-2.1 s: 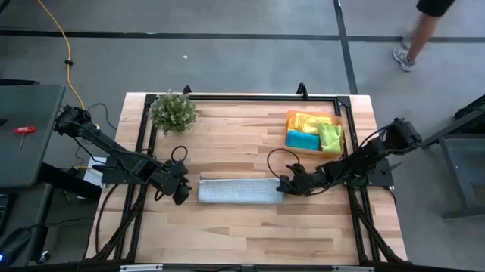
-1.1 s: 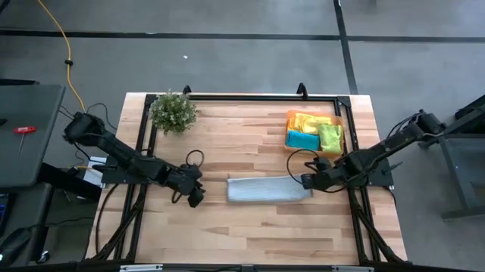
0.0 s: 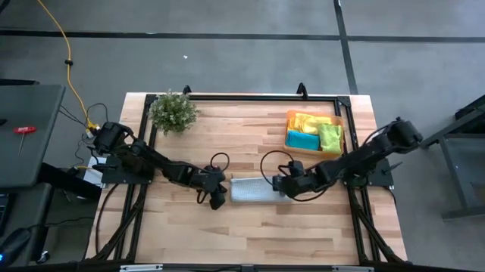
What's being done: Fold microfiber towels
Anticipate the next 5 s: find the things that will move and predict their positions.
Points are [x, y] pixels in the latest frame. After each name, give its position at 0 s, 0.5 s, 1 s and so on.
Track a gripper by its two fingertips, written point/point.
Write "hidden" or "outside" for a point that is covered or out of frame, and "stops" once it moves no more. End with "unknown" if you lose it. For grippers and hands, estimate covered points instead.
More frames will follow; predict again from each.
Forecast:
light blue microfiber towel: [263, 190] [262, 190] [262, 190] [262, 190] [262, 190] [266, 189] [272, 189] [276, 188] stops
robot's left gripper: [225, 192]/[225, 192] [226, 192]/[226, 192] [226, 191]/[226, 191] [226, 191]/[226, 191] [226, 191]/[226, 191] [226, 191]/[226, 191] [226, 192]/[226, 192] [230, 190]/[230, 190] [232, 188]/[232, 188] [259, 190]/[259, 190] [286, 197]/[286, 197]
robot's right gripper: [279, 187]/[279, 187] [275, 188]/[276, 188] [271, 187]/[276, 187] [295, 187]/[303, 186] [289, 192]/[296, 193] [283, 192]/[289, 193] [296, 192]/[296, 192] [306, 184]/[306, 184] [296, 184]/[296, 184] stops

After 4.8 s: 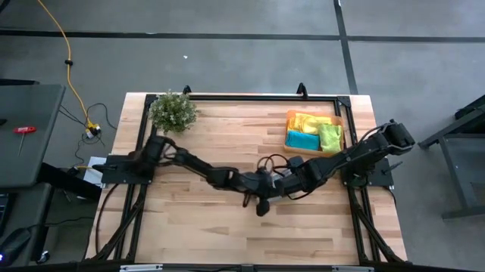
light blue microfiber towel: [277, 186] [277, 186] [277, 186] [277, 186] [274, 187] [273, 187] [272, 186] [271, 186] [269, 185] [267, 184] [265, 183]
robot's left gripper: [280, 196]/[280, 196] [285, 188]/[285, 188] [265, 178]/[265, 178] [276, 178]/[276, 178] [283, 184]/[283, 184] [284, 185]/[284, 185] [285, 185]/[285, 185] [277, 185]/[277, 185] [267, 168]/[267, 168] [249, 173]/[249, 173] [236, 193]/[236, 193]
robot's right gripper: [293, 183]/[293, 183] [296, 182]/[296, 182] [295, 182]/[295, 182] [291, 183]/[291, 183] [290, 183]/[290, 183] [288, 183]/[288, 183] [284, 183]/[284, 183] [285, 182]/[285, 182] [286, 181]/[286, 181] [284, 176]/[284, 176] [285, 168]/[285, 168]

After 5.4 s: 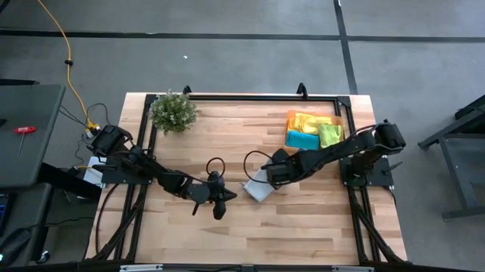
light blue microfiber towel: [264, 182] [260, 183] [254, 186] [253, 188] [253, 188] [255, 189] [255, 188] [247, 181] [239, 172] stops
robot's left gripper: [236, 196]/[236, 196] [236, 196]/[236, 196] [236, 195]/[236, 195] [236, 195]/[236, 195] [233, 184]/[233, 184] [237, 200]/[237, 200] [257, 206]/[257, 206] [227, 191]/[227, 191] [223, 167]/[223, 167] [223, 166]/[223, 166] [221, 173]/[221, 173]
robot's right gripper: [282, 168]/[282, 168] [275, 170]/[275, 170] [266, 178]/[267, 177] [260, 186]/[263, 176] [283, 191]/[288, 181] [273, 185]/[278, 180] [272, 175]/[277, 171] [273, 176]/[278, 174] [259, 176]/[264, 169] [240, 173]/[240, 172] [268, 176]/[268, 176]

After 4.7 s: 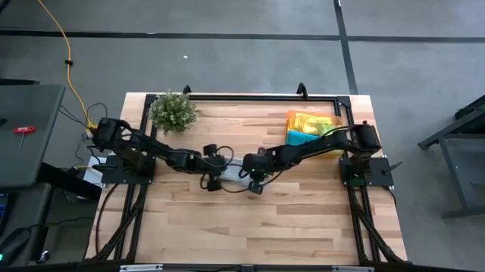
robot's left gripper: [223, 168]/[223, 168] [220, 177]/[220, 177] [221, 177]/[221, 177] [221, 176]/[221, 176] [222, 176]/[222, 176] [222, 176]/[222, 176] [222, 176]/[222, 176] [222, 177]/[222, 177] [210, 172]/[210, 172] [210, 178]/[210, 178] [216, 180]/[216, 180]
robot's right gripper: [250, 175]/[250, 175] [279, 176]/[279, 176] [278, 168]/[278, 168] [260, 181]/[262, 176] [253, 184]/[259, 175] [250, 182]/[257, 175] [253, 178]/[255, 177] [251, 175]/[252, 175] [244, 173]/[244, 173] [236, 167]/[236, 167] [231, 160]/[231, 160]

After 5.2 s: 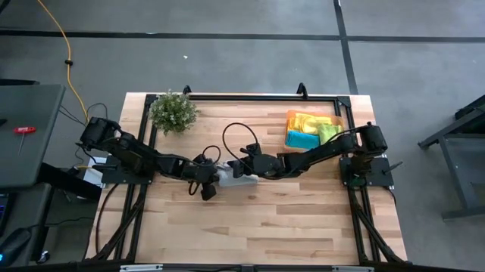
robot's left gripper: [218, 180]/[218, 180] [219, 180]/[219, 180] [219, 181]/[219, 181] [218, 185]/[218, 185] [210, 182]/[210, 182] [212, 180]/[212, 180] [206, 180]/[212, 182] [212, 183]/[219, 181] [214, 178]/[218, 176] [221, 173]/[221, 173] [219, 169]/[219, 169]
robot's right gripper: [228, 162]/[228, 162] [228, 154]/[228, 154] [219, 170]/[219, 170] [214, 178]/[215, 177] [229, 161]/[234, 154] [265, 170]/[268, 161] [282, 174]/[288, 169] [281, 174]/[287, 168] [280, 172]/[285, 167] stops

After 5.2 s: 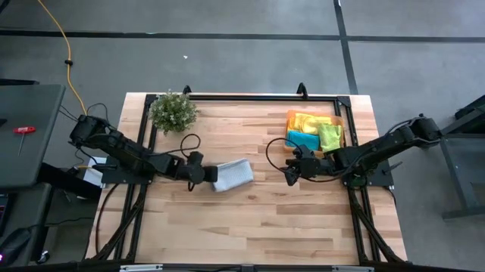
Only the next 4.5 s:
robot's left gripper: [214, 174]/[215, 174] [210, 172]/[214, 172] [212, 175]/[218, 175] [213, 174]/[218, 175] [212, 175]/[217, 175] [220, 169]/[221, 169] [221, 165]/[221, 165] [222, 167]/[222, 167] [218, 167]/[218, 167] [214, 166]/[217, 166]

